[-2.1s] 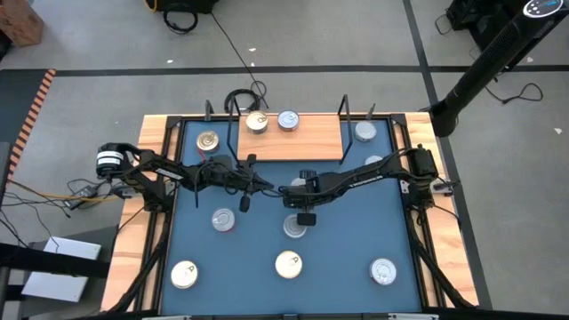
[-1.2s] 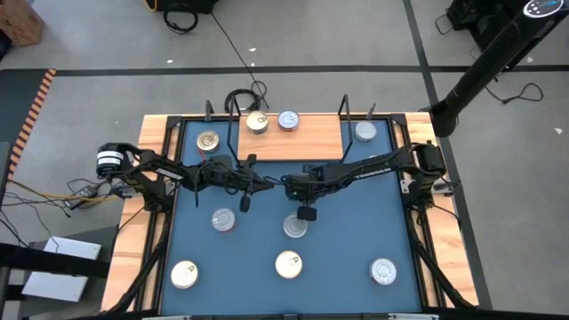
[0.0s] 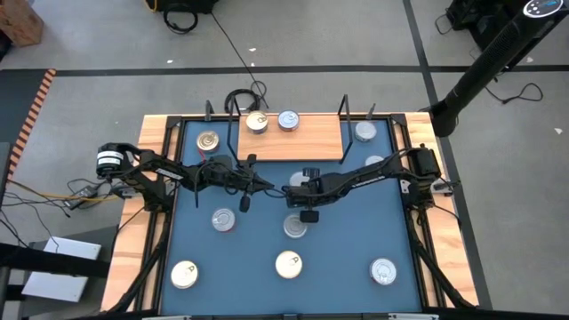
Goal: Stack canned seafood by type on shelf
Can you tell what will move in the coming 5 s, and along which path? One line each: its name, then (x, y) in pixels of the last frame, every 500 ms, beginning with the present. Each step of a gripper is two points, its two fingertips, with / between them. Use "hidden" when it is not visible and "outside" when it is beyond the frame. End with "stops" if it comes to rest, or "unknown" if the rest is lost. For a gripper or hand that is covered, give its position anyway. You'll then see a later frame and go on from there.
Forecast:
silver can: (300, 183) (301, 183) hidden (299, 204) (299, 204) (299, 204) (301, 202) (307, 194) (307, 190) stops
robot's left gripper: (274, 187)/(274, 187) (274, 187)/(274, 187) (274, 186)/(274, 187) (274, 186)/(274, 187) (274, 188)/(274, 188) (282, 191)/(282, 191) (288, 191)/(288, 191) stops
robot's right gripper: (303, 197)/(304, 193) (304, 195)/(304, 195) (303, 194)/(303, 194) (298, 190)/(298, 190) (298, 196)/(298, 196) (305, 206)/(305, 206) (309, 214)/(309, 213) (308, 210)/(308, 210) (313, 203)/(313, 198) stops

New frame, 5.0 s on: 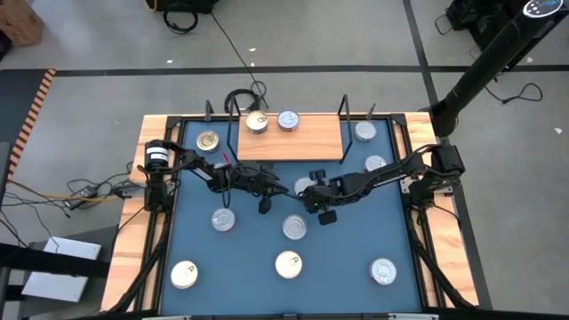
robot's left gripper: (288, 191)/(288, 191) (288, 191)/(288, 191) (291, 187)/(291, 187) (292, 181)/(292, 181) (293, 183)/(293, 183) (292, 185)/(292, 185) (292, 186)/(292, 186) (292, 185)/(292, 185) (290, 180)/(290, 180) stops
robot's right gripper: (313, 200)/(312, 196) (307, 201)/(307, 200) (300, 203)/(300, 203) (306, 210)/(306, 209) (305, 204)/(305, 204) (303, 195)/(303, 195) (299, 189)/(299, 189) (297, 188)/(298, 186) (296, 187)/(297, 183) (298, 185)/(296, 172) (301, 184)/(293, 170)

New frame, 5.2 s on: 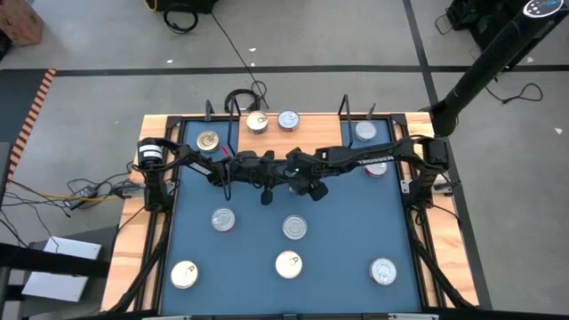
silver can: (299, 184) (298, 183) hidden hidden hidden hidden hidden hidden (317, 124) stops
robot's left gripper: (291, 181)/(291, 181) (290, 181)/(290, 181) (273, 172)/(273, 172) (267, 168)/(267, 168) (267, 168)/(267, 168) (267, 168)/(267, 168) (267, 168)/(267, 168) (267, 168)/(267, 168) (267, 173)/(267, 173) (267, 174)/(267, 174) (264, 179)/(264, 179)
robot's right gripper: (300, 184)/(291, 170) (300, 183)/(295, 175) (296, 171)/(294, 164) (310, 131)/(311, 123) (318, 121)/(319, 114) (322, 124)/(323, 115) (323, 131)/(324, 118) (320, 134)/(321, 121) (298, 143)/(299, 136) (280, 157)/(280, 157) (272, 173)/(272, 173)

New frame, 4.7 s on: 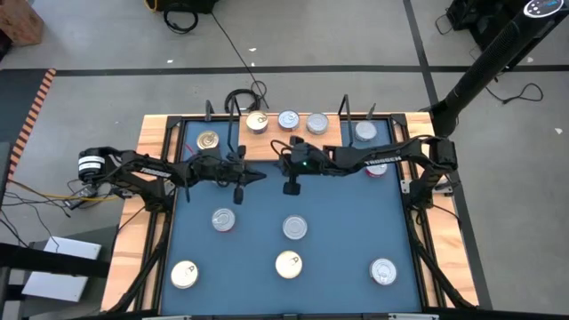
red-labelled can: (223, 220) (223, 220) (223, 220) hidden hidden hidden hidden (239, 218) (249, 215) (263, 208) (267, 209)
robot's left gripper: (266, 177)/(266, 177) (260, 182)/(260, 182) (243, 207)/(243, 207) (225, 228)/(224, 232) (227, 230)/(227, 235) (228, 227)/(228, 232) (228, 228)/(228, 231) (233, 227)/(233, 227) (249, 223)/(249, 223) (265, 208)/(265, 208) (267, 199)/(267, 199)
robot's right gripper: (275, 165)/(275, 164) (273, 179)/(273, 179) (295, 180)/(295, 180) (304, 180)/(304, 180) (304, 179)/(304, 179) (304, 179)/(304, 179) (304, 179)/(304, 179) (303, 180)/(304, 179) (302, 186)/(303, 184) (298, 193)/(299, 187) (286, 203)/(286, 194)

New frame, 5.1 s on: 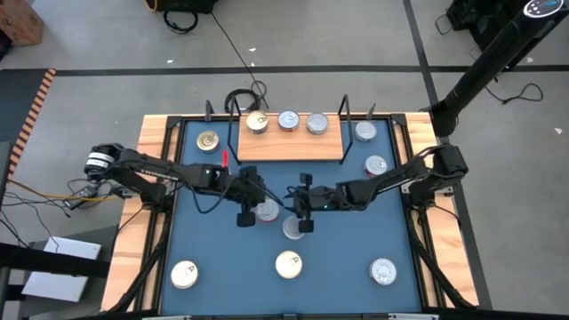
red-labelled can: (268, 210) (268, 210) (267, 210) (267, 210) (267, 210) (267, 210) (266, 209) (267, 206) (268, 202) (270, 197) (273, 188)
robot's right gripper: (284, 207)/(284, 197) (279, 215)/(278, 212) (281, 214)/(278, 207) (280, 212)/(277, 206) (282, 215)/(280, 209) (281, 215)/(278, 210) (278, 217)/(274, 212) (279, 216)/(275, 212) (276, 211)/(275, 210) (278, 207)/(278, 207) (278, 198)/(278, 198)

